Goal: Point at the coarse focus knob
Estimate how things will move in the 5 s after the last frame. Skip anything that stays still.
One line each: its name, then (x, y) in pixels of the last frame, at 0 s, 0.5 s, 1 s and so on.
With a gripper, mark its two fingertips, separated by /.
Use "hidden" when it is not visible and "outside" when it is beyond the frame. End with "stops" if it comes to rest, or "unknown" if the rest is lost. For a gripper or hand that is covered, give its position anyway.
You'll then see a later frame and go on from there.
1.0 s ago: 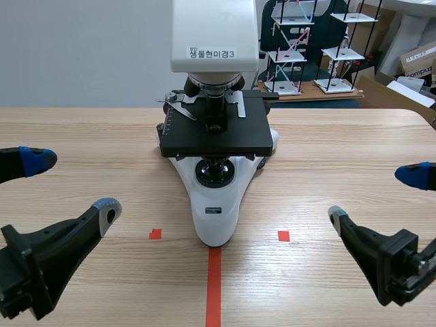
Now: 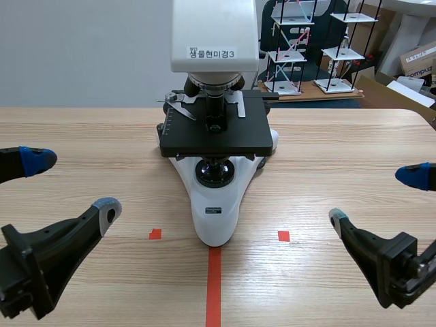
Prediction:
robot's right gripper: (346, 212)/(408, 173) (346, 212)/(408, 173) (378, 174)/(378, 174) (354, 75)/(354, 75) (336, 49)/(337, 49) (324, 53)/(324, 53) (292, 49)/(293, 49) (288, 56)/(288, 56) stops

